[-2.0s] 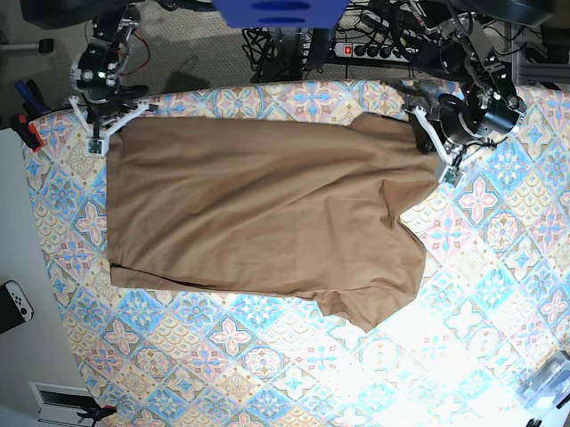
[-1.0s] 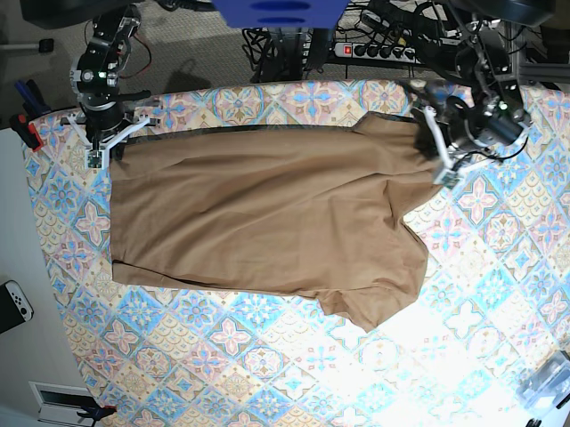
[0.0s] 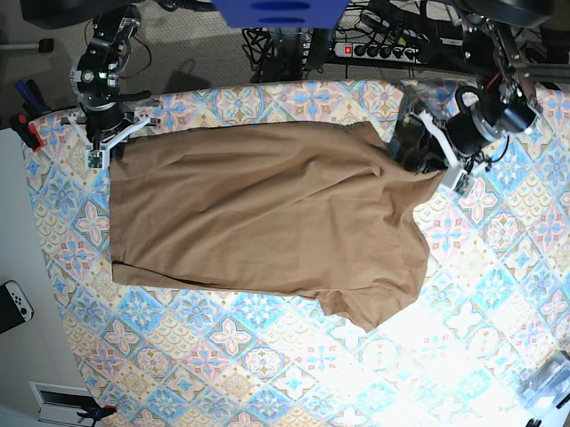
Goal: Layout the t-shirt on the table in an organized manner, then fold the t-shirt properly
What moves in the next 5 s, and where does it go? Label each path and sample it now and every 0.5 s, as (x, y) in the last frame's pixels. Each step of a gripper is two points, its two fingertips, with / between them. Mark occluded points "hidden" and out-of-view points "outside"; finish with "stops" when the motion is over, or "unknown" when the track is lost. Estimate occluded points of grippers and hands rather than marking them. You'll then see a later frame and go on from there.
brown t-shirt: (270, 212) (270, 214) (272, 219) (274, 227) (274, 232) (278, 239) stops
robot's left gripper: (409, 176)/(409, 176) (413, 185)/(412, 185) (427, 188)/(427, 188) (438, 205)/(438, 205) (440, 210)/(440, 210) (434, 230)/(433, 230) (432, 231)/(431, 231) (426, 231)/(425, 230) (431, 226)/(417, 222) (425, 224)/(405, 215) (425, 230)/(404, 220)
robot's right gripper: (116, 144)/(114, 144) (127, 147)/(125, 147) (120, 188)/(117, 188) (123, 175)/(121, 174) (127, 170)/(125, 170) (109, 212)/(107, 211) (119, 186)/(117, 186) (118, 198)/(116, 198) (128, 192)/(110, 188) (98, 222)/(71, 213) (115, 202)/(93, 192)

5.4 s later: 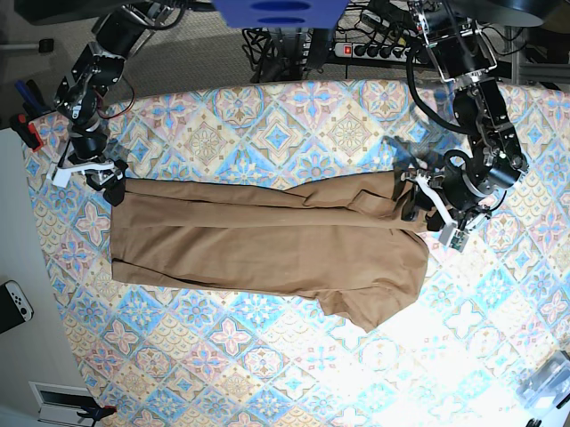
brown t-shirt: (276, 238) (276, 238) (279, 238) (280, 238) (280, 238) (280, 238) (281, 230) (283, 222) (289, 213) stops
robot's left gripper: (427, 232)/(405, 223) (424, 233)/(403, 224) (455, 227)/(436, 224) (468, 195)/(452, 198) (445, 204)/(429, 206) (433, 199)/(432, 199) (445, 195)/(443, 195) (447, 165)/(445, 165) (447, 154)/(445, 154) (460, 155)/(439, 151) (494, 161)/(471, 159)
robot's right gripper: (126, 192)/(111, 178) (142, 188)/(127, 177) (142, 188)/(126, 177) (141, 186)/(124, 176) (143, 188)/(127, 178) (147, 180)/(146, 179) (130, 172)/(129, 172) (126, 170)/(125, 170) (127, 162)/(127, 162) (126, 169)/(113, 164) (101, 167)/(83, 158)

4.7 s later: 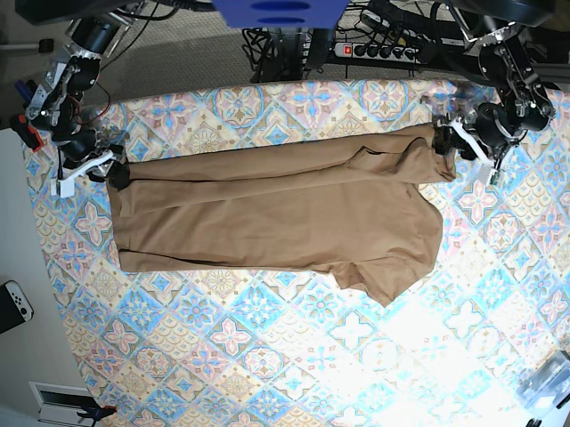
robot's left gripper: (462, 163)/(440, 157) (505, 180)/(481, 178) (496, 231)/(470, 225) (494, 232)/(468, 226) (494, 231)/(468, 226) (486, 242)/(468, 239) (465, 325)/(448, 325) (422, 302)/(394, 295) (420, 290)/(394, 284) (393, 294)/(392, 294) (396, 304)/(395, 304)
robot's right gripper: (127, 173)/(110, 167) (91, 175)/(73, 166) (99, 233)/(77, 229) (126, 242)/(106, 238) (137, 257)/(117, 252) (127, 249)/(125, 249) stops

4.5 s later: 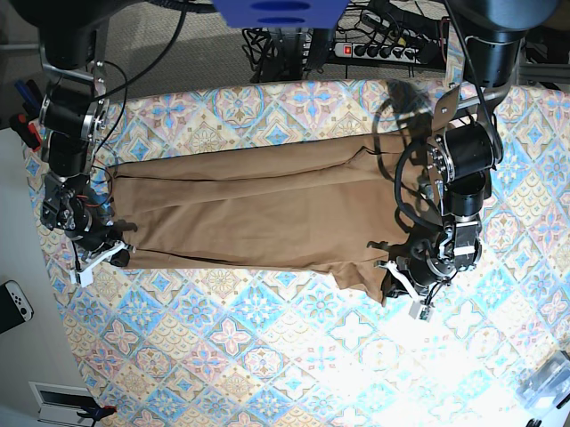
brown t-shirt: (289, 211) (294, 215) (298, 219) (297, 215) (294, 207) (294, 204) (294, 201) (294, 197) (294, 195) (297, 191) (299, 187)
robot's left gripper: (393, 294)/(392, 294) (396, 304)/(395, 304) (406, 289)/(406, 289) (408, 263)/(408, 262) (403, 241)/(403, 241) (409, 216)/(409, 216) (408, 201)/(408, 201) (413, 208)/(413, 207) (423, 204)/(423, 204) (416, 181)/(416, 180) (419, 167)/(413, 163)
robot's right gripper: (127, 245)/(126, 244) (125, 248)/(124, 248) (122, 260)/(120, 260) (121, 264)/(120, 264) (121, 263)/(120, 263) (122, 263)/(120, 263) (123, 245)/(122, 245) (114, 253)/(112, 253) (106, 265)/(104, 265) (112, 237)/(111, 237) (112, 221)/(111, 221)

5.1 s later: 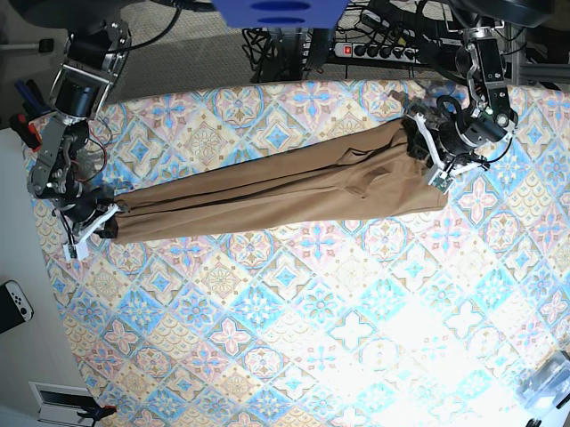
brown t-shirt: (299, 186) (298, 186) (297, 186) (297, 186) (298, 186) (298, 186) (299, 186) (267, 190) (283, 188) (292, 186) (289, 189)
robot's left gripper: (424, 170)/(409, 160) (425, 181)/(403, 167) (418, 185)/(395, 172) (405, 196)/(382, 183) (406, 216)/(383, 201) stops
robot's right gripper: (113, 221)/(110, 221) (115, 211)/(97, 209) (103, 219)/(81, 214) (96, 245)/(81, 233) (120, 217)/(106, 205) (151, 218)/(138, 208) (147, 205)/(145, 204) (95, 218)/(92, 218) (137, 229)/(133, 230) (166, 232)/(162, 234) (209, 205)/(205, 207)

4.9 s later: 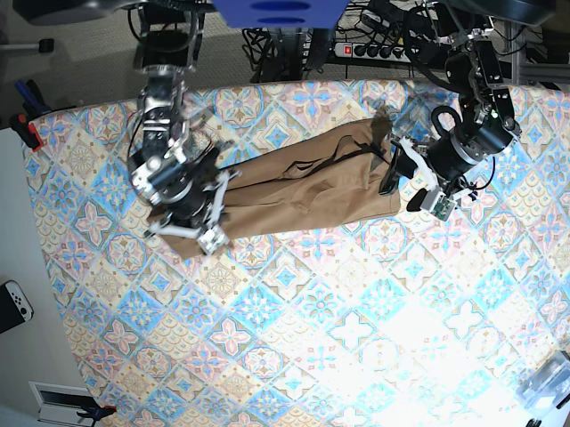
robot's left gripper: (406, 213)/(383, 198) (406, 212)/(382, 197) (405, 209)/(382, 195) (405, 209)/(382, 194) (405, 209)/(382, 195) (399, 210)/(377, 195) (434, 175)/(418, 173) (397, 176)/(380, 174) (412, 176)/(397, 173) (440, 157)/(425, 154) (427, 185)/(404, 176)
robot's right gripper: (200, 220)/(196, 222) (227, 200)/(223, 203) (269, 190)/(251, 207) (276, 224)/(270, 230) (228, 221)/(228, 221) (239, 200)/(239, 200) (236, 196)/(236, 196) stops

